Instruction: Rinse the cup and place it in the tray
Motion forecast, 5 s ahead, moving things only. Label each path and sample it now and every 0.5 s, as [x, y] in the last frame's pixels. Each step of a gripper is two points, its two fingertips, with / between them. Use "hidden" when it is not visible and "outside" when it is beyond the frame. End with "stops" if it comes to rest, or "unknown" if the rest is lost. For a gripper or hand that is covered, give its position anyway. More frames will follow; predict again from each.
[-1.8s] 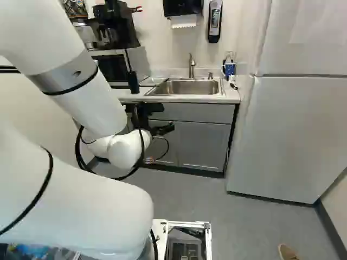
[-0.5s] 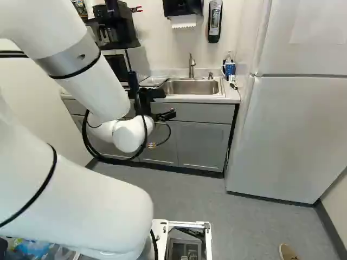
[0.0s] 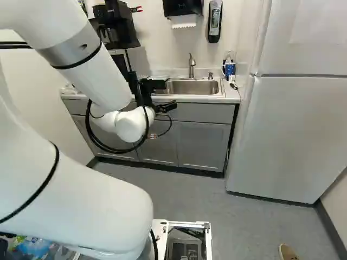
black robot gripper: [175, 105]/[151, 103] [175, 97]/[152, 96] [176, 92]/[152, 91] [176, 88]/[153, 87] [178, 85]/[154, 84] [178, 82]/[155, 81] [178, 78]/[155, 77] [178, 74]/[155, 73] [178, 70]/[155, 69] [177, 64]/[154, 63] [177, 61]/[154, 60]

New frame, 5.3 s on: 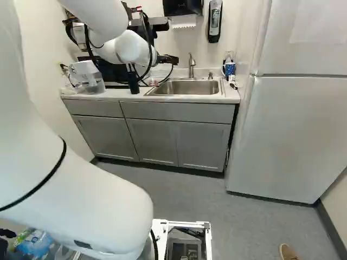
dark tumbler cup: [133, 82] [127, 84] [122, 86] [116, 87] [116, 89] [118, 90] [118, 91] [114, 93] [110, 95] [106, 97] [106, 97]
metal faucet handle: [191, 57] [188, 57] [186, 58] [184, 59] [188, 59] [194, 59] [197, 60] [196, 61] stops

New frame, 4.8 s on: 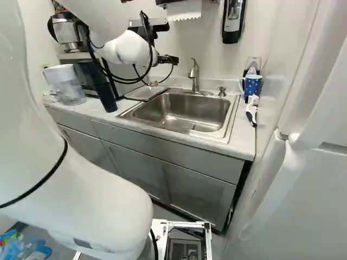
black robot gripper: [178, 61]/[155, 60] [183, 60]/[161, 59] [187, 60]/[166, 59] [191, 60]/[172, 59] [194, 60]/[176, 59] [195, 57]/[178, 56] [196, 55]/[179, 54] [191, 55]/[172, 54] [185, 56]/[166, 55] [181, 58]/[160, 57] [179, 65]/[157, 63]

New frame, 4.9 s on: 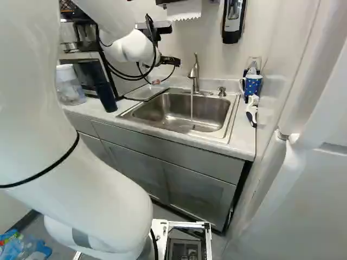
black robot gripper: [179, 63]/[157, 62] [178, 73]/[156, 70] [178, 83]/[155, 80] [185, 87]/[162, 84] [192, 91]/[169, 87] [198, 94]/[176, 90] [194, 94]/[172, 90] [187, 94]/[165, 90] [177, 93]/[155, 90] [168, 93]/[147, 89] [159, 93]/[139, 89]

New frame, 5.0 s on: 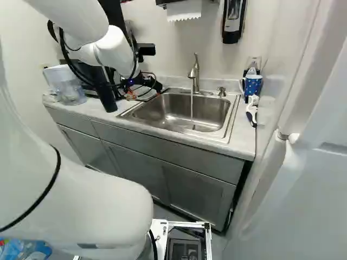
black robot gripper: [159, 93]/[139, 89] [150, 93]/[130, 89] [141, 92]/[121, 89] [132, 92]/[112, 89] [124, 92]/[105, 89] [123, 92]/[104, 89] [124, 93]/[104, 90] [124, 94]/[104, 91] [123, 94]/[103, 92] stops

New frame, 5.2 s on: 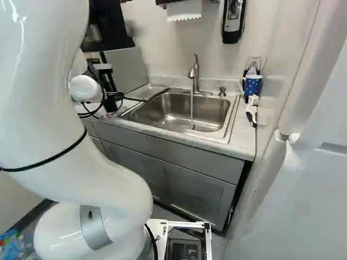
dark tumbler cup: [106, 97] [106, 97] [106, 97] [106, 97] [106, 97] [106, 97] [106, 97] [108, 96] [113, 91] [121, 85] [130, 81]
black robot gripper: [122, 95]/[101, 93] [121, 93]/[101, 91] [121, 92]/[100, 90] [120, 90]/[100, 89] [121, 91]/[100, 90] [121, 94]/[100, 92] [116, 96]/[101, 94] [116, 96]/[102, 94] [121, 90]/[108, 88] [129, 85]/[115, 83] [138, 81]/[124, 79]

